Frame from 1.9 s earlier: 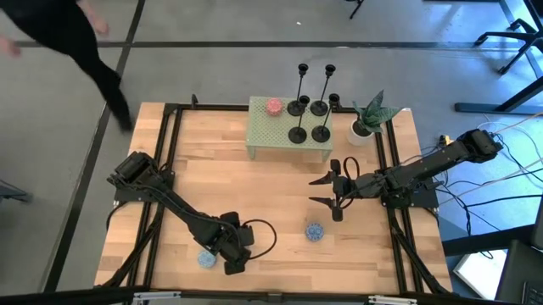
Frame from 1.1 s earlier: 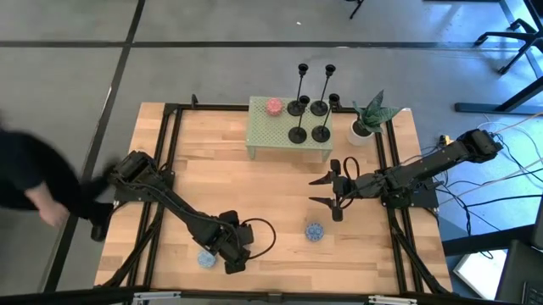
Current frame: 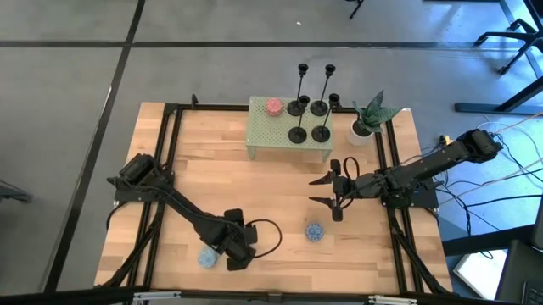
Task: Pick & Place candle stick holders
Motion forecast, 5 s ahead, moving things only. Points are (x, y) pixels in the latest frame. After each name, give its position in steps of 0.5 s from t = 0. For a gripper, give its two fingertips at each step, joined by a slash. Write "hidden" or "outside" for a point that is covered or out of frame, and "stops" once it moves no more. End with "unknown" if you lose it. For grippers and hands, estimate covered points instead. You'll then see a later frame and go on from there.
robot's left gripper: (244, 232)/(246, 248) (257, 179)/(256, 197) (254, 119)/(254, 136) (251, 93)/(255, 107) (254, 96)/(257, 110) (257, 100)/(260, 114) (256, 100)/(260, 114) (257, 99)/(262, 114) (256, 96)/(260, 113) (262, 98)/(267, 115) (268, 153)/(260, 169)

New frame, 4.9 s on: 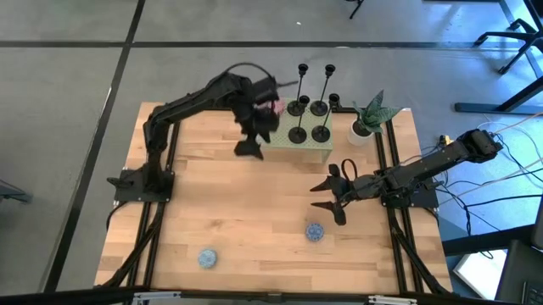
robot's left gripper: (268, 144)/(262, 159) (261, 169)/(255, 192) (236, 174)/(239, 198) (241, 190)/(247, 210) (244, 192)/(250, 213) stops
robot's right gripper: (311, 204)/(310, 191) (311, 204)/(311, 191) (317, 216)/(314, 204) (320, 221)/(315, 208) (317, 222)/(312, 209) (309, 210)/(306, 195) (308, 210)/(304, 192) (315, 234)/(308, 214) (317, 243)/(309, 224) stops

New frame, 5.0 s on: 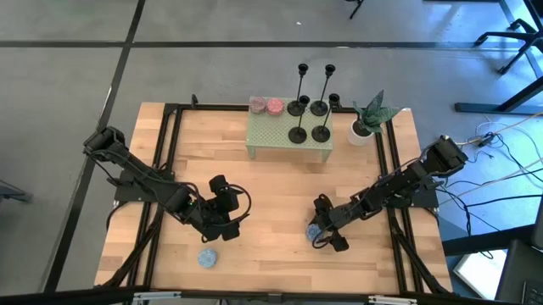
dark blue patterned candle tin: (314, 231) (307, 222) (285, 176) (277, 146) (276, 137) stops
robot's right gripper: (317, 241)/(311, 226) (311, 238)/(306, 221) (277, 181)/(288, 165) (271, 146)/(286, 136) (269, 138)/(284, 130) (271, 135)/(286, 128) (271, 138)/(286, 129) (271, 137)/(286, 128) (270, 135)/(285, 125) (269, 140)/(284, 128) (266, 149)/(281, 136)

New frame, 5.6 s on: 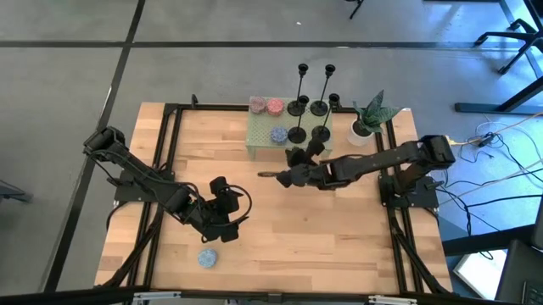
robot's left gripper: (243, 196)/(249, 217) (244, 196)/(249, 216) (244, 195)/(249, 216) (243, 200)/(248, 221) (244, 204)/(248, 225) (229, 236)/(228, 256) (205, 248)/(208, 268) (205, 248)/(208, 266) (218, 236)/(219, 253) (247, 178)/(245, 196) (252, 132)/(251, 149)
robot's right gripper: (287, 151)/(287, 150) (281, 141)/(281, 141) (279, 142)/(279, 142) (284, 162)/(285, 162) (305, 181)/(305, 181) (306, 184)/(306, 184) stops

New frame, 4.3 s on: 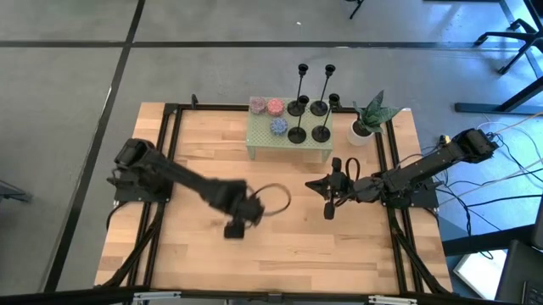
robot's left gripper: (241, 206)/(241, 224) (250, 144)/(248, 161) (252, 122)/(253, 138) (254, 122)/(256, 138) (255, 122)/(257, 138) (257, 120)/(259, 137) (257, 121)/(259, 138) (258, 118)/(259, 137) (237, 121)/(240, 139) (245, 131)/(248, 136) (247, 130)/(247, 130)

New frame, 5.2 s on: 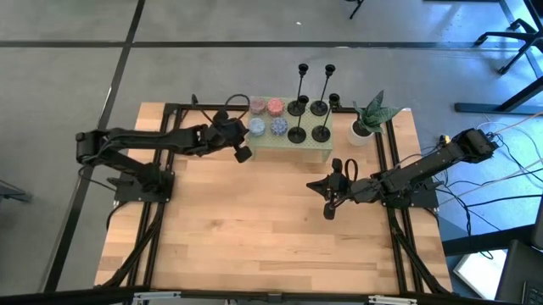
robot's left gripper: (248, 130)/(248, 130) (250, 126)/(250, 127) (239, 136)/(239, 136) (229, 150)/(229, 150) (216, 151)/(216, 151) (216, 159)/(216, 159) stops
robot's right gripper: (307, 185)/(307, 185) (307, 185)/(307, 185) (317, 191)/(317, 190) (335, 188)/(335, 187) (342, 182)/(342, 182) (346, 182)/(346, 181) (347, 185)/(346, 185) (347, 185)/(346, 184) (347, 185)/(347, 184) (343, 182)/(343, 181) (341, 175)/(341, 175)

